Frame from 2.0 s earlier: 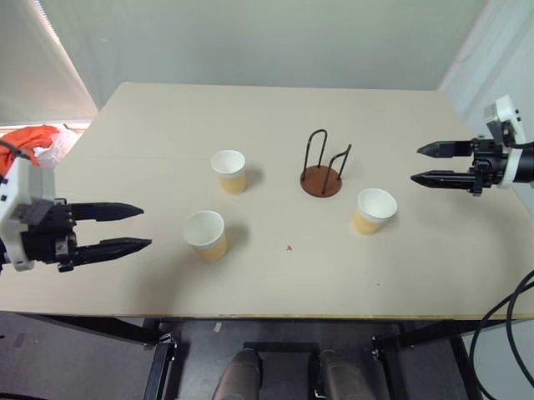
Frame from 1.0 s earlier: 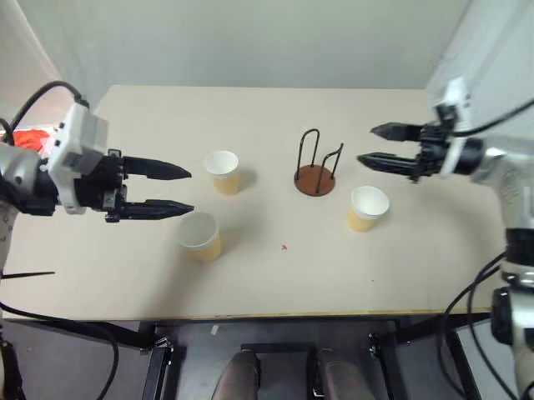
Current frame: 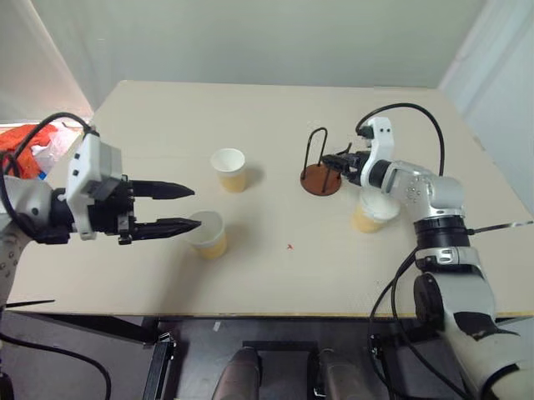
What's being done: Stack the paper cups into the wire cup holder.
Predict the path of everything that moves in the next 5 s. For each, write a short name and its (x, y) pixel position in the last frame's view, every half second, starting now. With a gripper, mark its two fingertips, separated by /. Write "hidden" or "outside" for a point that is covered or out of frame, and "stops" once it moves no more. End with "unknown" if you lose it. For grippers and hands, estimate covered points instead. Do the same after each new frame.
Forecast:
wire cup holder with wooden base: (323, 168) (319, 172) (291, 233) stops
yellow paper cup: (374, 211) (374, 211) (374, 211) (374, 209) (374, 209) (374, 208) (359, 207) (326, 208) (294, 225) stops
left gripper: (195, 193)/(202, 223) (194, 183)/(200, 215) (205, 198)/(207, 231) (209, 207)/(210, 240) (210, 203)/(211, 234) (210, 198)/(212, 229) (207, 198)/(210, 229) (202, 202)/(205, 233) (198, 205)/(201, 236) (202, 215)/(205, 237) (205, 225)/(209, 239)
right gripper: (324, 157)/(320, 160) (324, 158)/(321, 161) (298, 221)/(295, 227) (301, 222)/(294, 238) (329, 215)/(325, 230) (358, 209)/(356, 222) (359, 205)/(357, 215) (330, 204)/(333, 216) (303, 199)/(315, 223) (293, 182)/(300, 217) (282, 166)/(285, 210)

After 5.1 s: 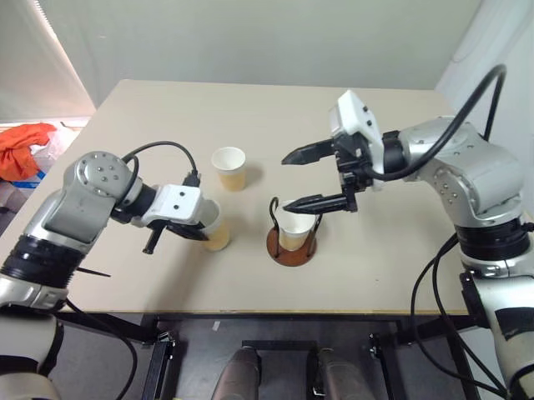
wire cup holder with wooden base: (295, 235) (300, 236) (303, 235) (309, 239) (309, 239) (309, 238) (313, 239) (313, 239) (313, 239) (313, 239) (308, 239)
yellow paper cup: (295, 224) (301, 225) (306, 224) (312, 228) (312, 228) (313, 227) (316, 229) (316, 229) (316, 229) (316, 229) (310, 229)
yellow paper cup: (208, 224) (247, 154) (300, 177) (310, 193) (315, 222) (314, 222) (317, 224) (318, 224) (318, 223) (317, 224) (311, 224)
yellow paper cup: (229, 169) hidden (242, 169) (249, 171) (249, 171) (249, 170) (251, 171) (252, 177) (263, 182) (316, 182) (318, 192)
left gripper: (206, 227)/(209, 239) (236, 157)/(245, 175) (288, 182)/(290, 198) (298, 198)/(296, 211) (314, 205)/(293, 219) (255, 149)/(247, 177) (256, 157)/(255, 183) (253, 172)/(255, 189) (261, 180)/(264, 191) (305, 185)/(305, 200) (308, 198)/(307, 209)
right gripper: (280, 162)/(282, 208) (365, 192)/(360, 236) (389, 207)/(375, 253) (400, 216)/(382, 260) (407, 215)/(386, 259) (378, 196)/(362, 240) (371, 198)/(355, 241) (378, 198)/(360, 242) (385, 201)/(366, 245) (406, 207)/(386, 248) (471, 266)/(445, 308)

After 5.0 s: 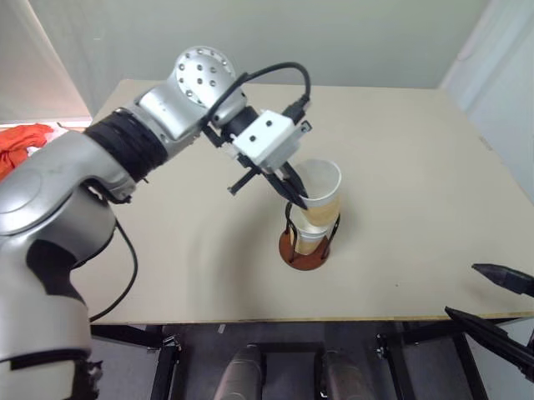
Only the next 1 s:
right gripper: (471, 266)/(445, 308) (463, 250)/(434, 292) (456, 245)/(429, 288)

